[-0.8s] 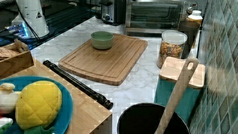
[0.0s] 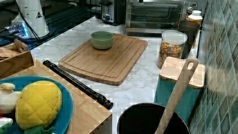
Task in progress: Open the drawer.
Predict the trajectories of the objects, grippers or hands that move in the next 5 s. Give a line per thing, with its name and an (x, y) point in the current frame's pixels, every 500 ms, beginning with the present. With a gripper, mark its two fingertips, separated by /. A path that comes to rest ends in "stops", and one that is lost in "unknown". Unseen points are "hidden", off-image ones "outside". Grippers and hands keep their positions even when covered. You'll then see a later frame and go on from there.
black two-finger robot gripper: outside outside (103, 38)/(121, 35) (90, 46)/(114, 43) (85, 52)/(110, 49) (82, 58)/(107, 54) (80, 63)/(105, 60) (74, 73)/(99, 68) (70, 81)/(95, 77) (69, 85)/(93, 84) (68, 88)/(92, 88)

